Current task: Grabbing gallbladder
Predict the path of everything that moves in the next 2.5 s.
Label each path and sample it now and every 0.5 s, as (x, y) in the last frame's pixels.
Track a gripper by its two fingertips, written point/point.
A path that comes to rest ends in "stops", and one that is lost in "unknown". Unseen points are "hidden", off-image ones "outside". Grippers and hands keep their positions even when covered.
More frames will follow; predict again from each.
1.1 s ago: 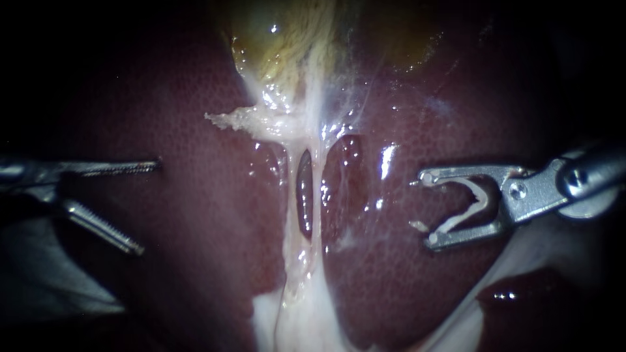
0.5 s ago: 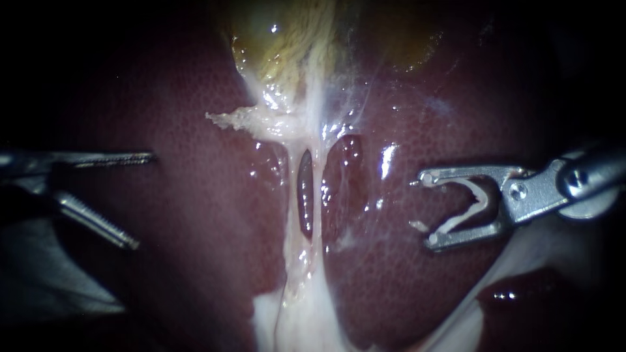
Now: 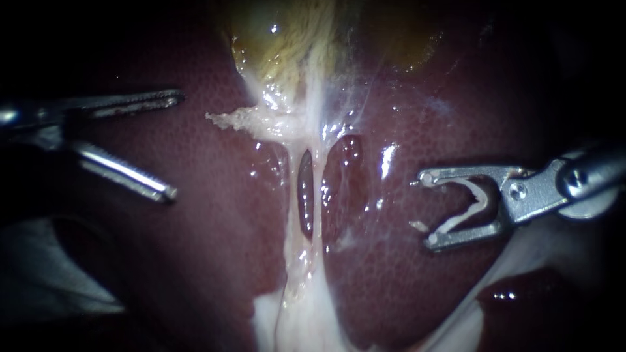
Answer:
left gripper: (182, 96)/(175, 197) (233, 89)/(231, 181) (256, 106)/(257, 171) (267, 120)/(270, 151) (266, 124)/(267, 136) (241, 100)/(242, 112)

